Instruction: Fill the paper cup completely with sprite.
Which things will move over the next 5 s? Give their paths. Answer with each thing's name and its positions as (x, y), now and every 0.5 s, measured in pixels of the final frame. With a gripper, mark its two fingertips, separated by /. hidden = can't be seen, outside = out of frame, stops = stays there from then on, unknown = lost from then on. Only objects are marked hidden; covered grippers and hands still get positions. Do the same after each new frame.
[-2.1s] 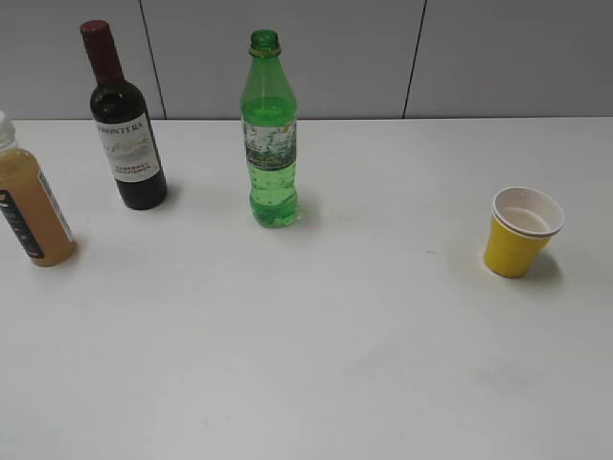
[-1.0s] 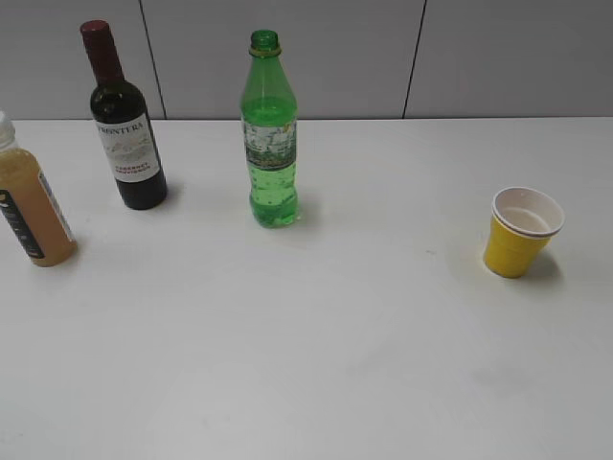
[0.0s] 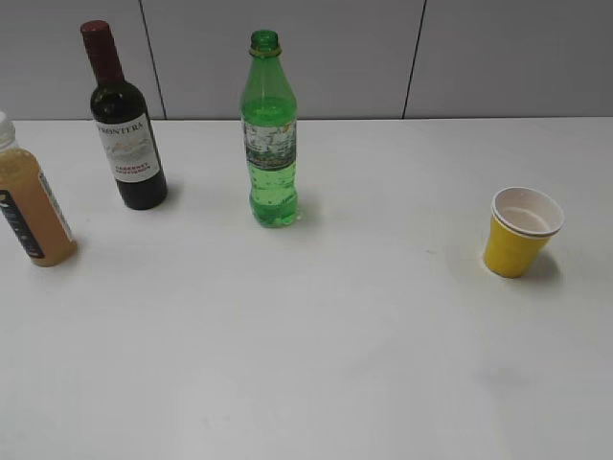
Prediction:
yellow paper cup: (520, 233) (520, 233) (520, 233) (520, 233) (520, 233) (520, 233) (520, 233) (520, 233) (520, 233) (507, 231) (478, 228)
robot's right gripper: outside outside (568, 195)/outside (545, 202)/(611, 193) (530, 213)/(593, 208) (510, 270)/(576, 265) (498, 291)/(560, 289) (484, 270)/(544, 270) (481, 253)/(539, 254) (481, 243)/(533, 245) (487, 242)/(526, 244)

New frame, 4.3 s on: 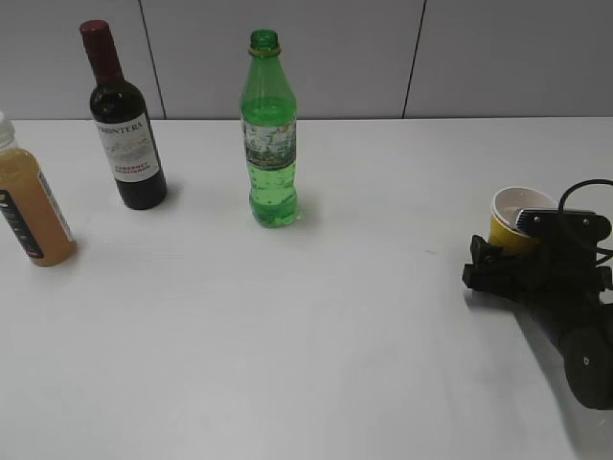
yellow paper cup: (520, 233) (491, 229) (461, 226) (420, 232) (339, 262) (284, 270) (272, 275) stops
robot's right gripper: (481, 246)/(535, 248) (483, 241)/(530, 244) (476, 239)/(513, 240) (378, 252)/(406, 233) (298, 307)/(315, 273) (245, 294)/(256, 257) (246, 313)/(255, 278) (246, 318)/(260, 269) (264, 328)/(273, 277) (317, 307)/(328, 258) (376, 213)/(403, 170)

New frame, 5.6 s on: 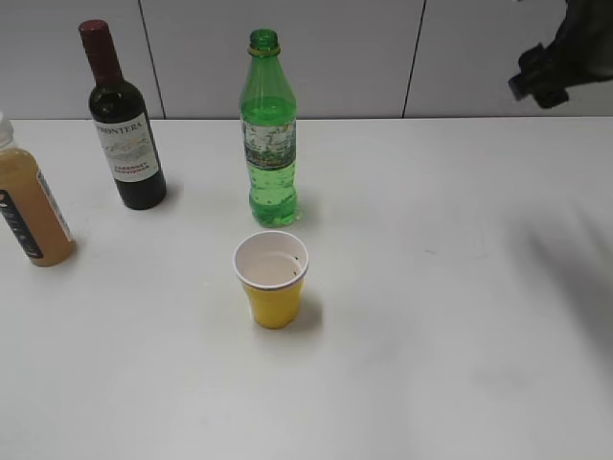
robot's right gripper: (529, 88)/(589, 60) (573, 44)/outside outside outside outside outside outside outside stops

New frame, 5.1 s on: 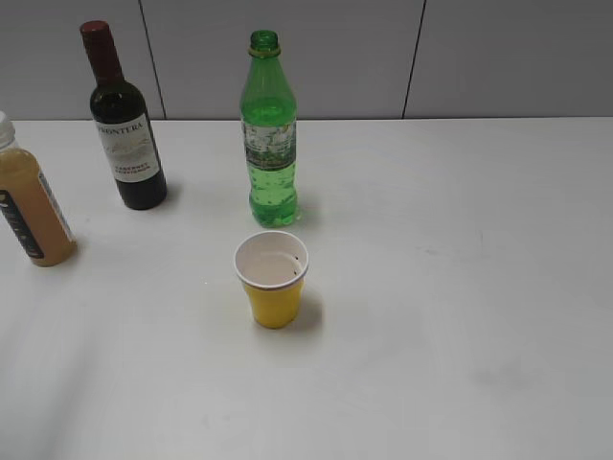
green Sprite bottle: (270, 135) (270, 135) (270, 135) (270, 135) (270, 135) (270, 135) (271, 133) (271, 131) (275, 130) stops
robot's left gripper: outside outside/(19, 9) (103, 68)/(157, 92) (165, 108)/(202, 137) (199, 124)/(231, 148) (218, 121)/(250, 146) (247, 135)/(276, 161) (270, 136)/(298, 161) (294, 133)/(321, 159) (291, 138)/(315, 158) (292, 138)/(313, 157)

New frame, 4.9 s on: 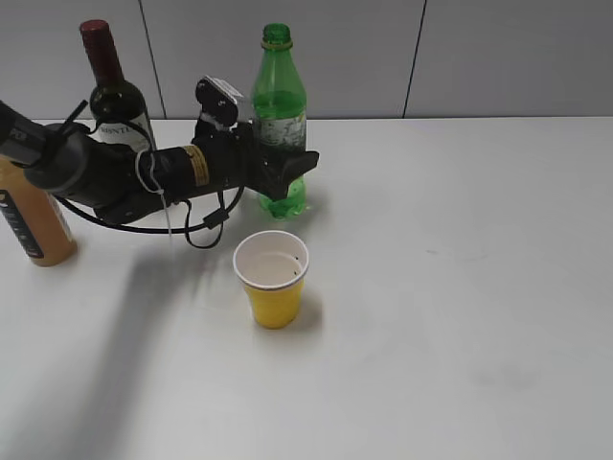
green Sprite bottle: (280, 126) (265, 121) (211, 114) (146, 128) (106, 148) (97, 165) (89, 181) (88, 192) (91, 201) (94, 208) (98, 205)
robot's left gripper: (292, 139)/(313, 157) (276, 133)/(299, 150) (226, 129)/(254, 145) (158, 137)/(193, 153) (91, 155)/(133, 172) (95, 172)/(139, 195) (68, 170)/(110, 200) (62, 178)/(101, 212) (62, 178)/(94, 215) (74, 186)/(97, 226) (91, 179)/(109, 218)

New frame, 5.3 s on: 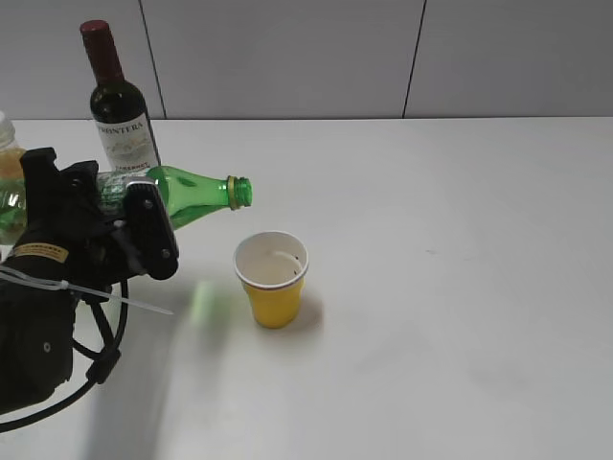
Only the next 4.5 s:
green Sprite bottle: (101, 202) (102, 203) (104, 204) (106, 205) (111, 206) (112, 207) (110, 208) (108, 209) (112, 207) (125, 193)
robot's left gripper: (87, 172)/(103, 212) (98, 172)/(108, 212) (98, 172)/(106, 212) (92, 172)/(100, 213) (91, 172)/(102, 212) (95, 176)/(108, 216) (96, 176)/(105, 216) (97, 175)/(105, 216) (96, 175)/(106, 216) (100, 174)/(132, 207)

